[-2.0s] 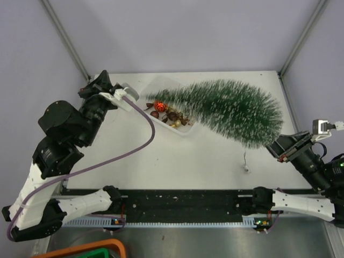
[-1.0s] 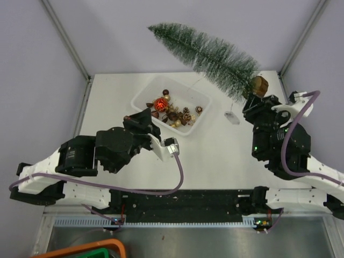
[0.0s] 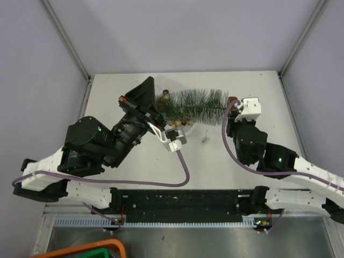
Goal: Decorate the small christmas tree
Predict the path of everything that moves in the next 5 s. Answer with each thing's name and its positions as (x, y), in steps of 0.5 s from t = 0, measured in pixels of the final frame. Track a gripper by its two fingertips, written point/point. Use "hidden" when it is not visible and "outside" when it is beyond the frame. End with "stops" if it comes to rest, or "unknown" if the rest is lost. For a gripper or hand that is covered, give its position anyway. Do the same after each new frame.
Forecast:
small green christmas tree: (195, 107) (197, 115) (190, 135) (195, 156) (205, 170) (216, 114) (193, 60) (186, 81) (191, 101) (195, 120) (197, 139)
string lights with battery box: (205, 139) (208, 158) (206, 155) hidden hidden (234, 165) (215, 131) (189, 126) (202, 140) (215, 155) (219, 165)
robot's left gripper: (151, 79)/(151, 79) (140, 69)/(140, 69) (123, 66)/(123, 67) (122, 66)/(125, 70) (127, 76)/(127, 76) (133, 87)/(133, 87) (150, 113)/(150, 113) (151, 107)/(151, 107) (141, 97)/(141, 97) (145, 94)/(145, 94) (138, 87)/(138, 87)
robot's right gripper: (232, 112)/(237, 112) (237, 118)/(241, 117) (234, 124)/(238, 121) (233, 139)/(236, 136) (255, 134)/(256, 130) (267, 113)/(267, 112) (241, 83)/(245, 84) (241, 91)/(247, 92) (245, 107)/(250, 108) (241, 121)/(246, 120) (243, 136)/(247, 134)

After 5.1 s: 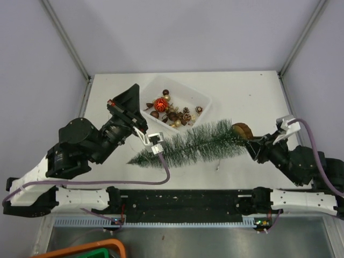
small green christmas tree: (197, 144) (198, 154) (198, 172) (208, 117) (217, 61) (198, 79) (203, 102) (213, 126) (227, 128) (240, 99) (221, 85)
string lights with battery box: (218, 167) (221, 183) (223, 184) (239, 165) (255, 146) (204, 129) (210, 142) (231, 164) (238, 170) (246, 156) (230, 145)
robot's left gripper: (136, 86)/(136, 86) (113, 66)/(117, 70) (108, 72)/(108, 72) (126, 82)/(126, 82) (137, 101)/(137, 101) (141, 110)/(141, 110) (135, 80)/(135, 80) (131, 74)/(131, 74) (140, 87)/(140, 87) (136, 84)/(136, 84) (136, 102)/(136, 102)
robot's right gripper: (244, 138)/(248, 137) (250, 142)/(253, 140) (248, 148)/(251, 145) (272, 140)/(272, 137) (279, 94)/(280, 95) (245, 92)/(250, 93) (239, 115)/(244, 114) (248, 137)/(251, 135) (272, 131)/(272, 130) (276, 117)/(275, 117) (263, 103)/(264, 105)

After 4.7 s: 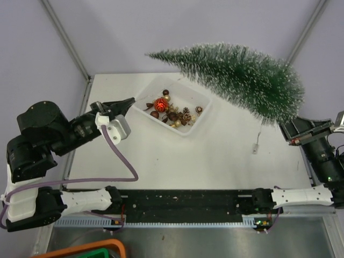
small green christmas tree: (245, 81) (200, 89) (203, 102) (209, 118) (216, 130) (222, 123) (224, 111) (221, 101) (185, 95) (205, 69) (207, 64)
string lights with battery box: (255, 147) (208, 143) (193, 135) (211, 149) (237, 166) (264, 172) (258, 163) (235, 148) (228, 163) (201, 130) (211, 126)
robot's left gripper: (135, 99)/(135, 99) (131, 104)/(131, 104) (127, 85)/(127, 85) (129, 75)/(129, 75) (138, 85)/(138, 85) (145, 96)/(145, 96) (139, 95)/(140, 96) (134, 99)/(134, 99) (136, 76)/(141, 80) (128, 81)/(138, 90) (121, 84)/(125, 88)
robot's right gripper: (278, 110)/(277, 111) (252, 107)/(256, 108) (240, 114)/(245, 113) (247, 121)/(252, 119) (270, 125)/(273, 124) (276, 124)/(278, 123) (272, 118)/(273, 118) (271, 116)/(272, 116) (243, 117)/(245, 118) (249, 103)/(253, 105) (242, 99)/(246, 100)

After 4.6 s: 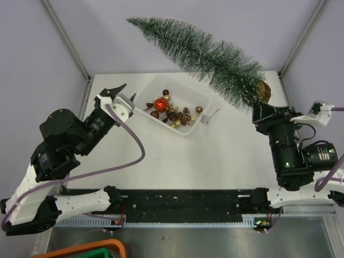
small green christmas tree: (207, 61) (207, 65) (206, 70) (205, 74) (207, 75) (210, 75) (201, 77) (187, 82) (174, 97) (172, 112) (175, 126)
string lights with battery box: (206, 119) (212, 129) (218, 138) (223, 148) (220, 136) (229, 140) (223, 137) (237, 143) (215, 146) (228, 164) (233, 178)
robot's left gripper: (127, 85)/(136, 93) (109, 76)/(121, 85) (101, 86)/(118, 101) (114, 86)/(131, 107) (120, 75)/(138, 95) (126, 73)/(128, 75) (132, 92)/(132, 92) (128, 103)/(128, 103) (152, 111)/(152, 111) (163, 87)/(163, 87) (159, 89)/(161, 98)
robot's right gripper: (256, 99)/(260, 101) (245, 100)/(249, 101) (262, 99)/(265, 101) (256, 103)/(259, 105) (258, 104)/(261, 105) (262, 104)/(265, 106) (266, 102)/(269, 104) (236, 101)/(241, 102) (225, 107)/(230, 108) (222, 125)/(226, 124) (231, 127)/(234, 125)

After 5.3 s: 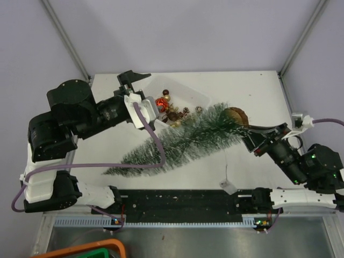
small green christmas tree: (184, 141) (200, 120) (213, 106) (214, 90) (180, 86) (139, 99) (110, 107) (133, 131) (144, 132) (155, 129) (162, 130)
string lights with battery box: (228, 186) (218, 144) (235, 166) (218, 137) (207, 154) (190, 149) (127, 142) (138, 153) (141, 153) (142, 154) (145, 155)
robot's left gripper: (149, 76)/(160, 105) (125, 66)/(148, 91) (20, 6)/(74, 18) (13, 45)/(58, 56) (109, 52)/(140, 68) (67, 67)/(101, 83) (23, 82)/(65, 92) (42, 94)/(77, 105) (54, 100)/(83, 113) (108, 113)/(130, 129) (127, 58)/(152, 67)
robot's right gripper: (238, 126)/(241, 124) (255, 120)/(258, 120) (264, 118)/(267, 118) (262, 118)/(264, 120) (225, 120)/(227, 121) (185, 121)/(187, 122) (153, 128)/(156, 129) (168, 152)/(170, 154) (172, 155)/(173, 157) (176, 159)/(177, 162) (179, 161)/(180, 163)

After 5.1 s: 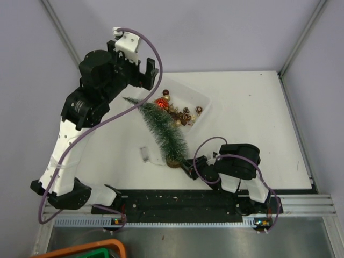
small green christmas tree: (163, 131) (163, 132) (164, 131) (159, 131) (158, 131) (158, 131) (158, 131) (155, 136) (153, 138) stops
clear plastic tub of ornaments: (171, 106) (171, 106) (171, 106) (171, 106) (171, 106) (171, 106) (171, 106) (171, 106) (173, 106) (185, 110) (193, 113)
robot's left gripper: (132, 58)/(155, 69) (118, 82)/(128, 89) (127, 120)/(136, 130) (140, 121)/(147, 128) (145, 119)/(146, 120) (147, 121)/(147, 121) (146, 123)/(146, 123) (144, 131)/(144, 131) (142, 133)/(142, 133) (142, 132)/(142, 132) (142, 129)/(142, 129)
robot's right gripper: (179, 161)/(180, 163) (180, 161)/(181, 163) (179, 160)/(179, 162) (174, 160)/(175, 163) (172, 161)/(173, 163) (173, 161)/(175, 163) (179, 161)/(187, 165) (198, 117)/(208, 123) (196, 119)/(205, 122) (221, 119)/(225, 120) (240, 123)/(245, 125)

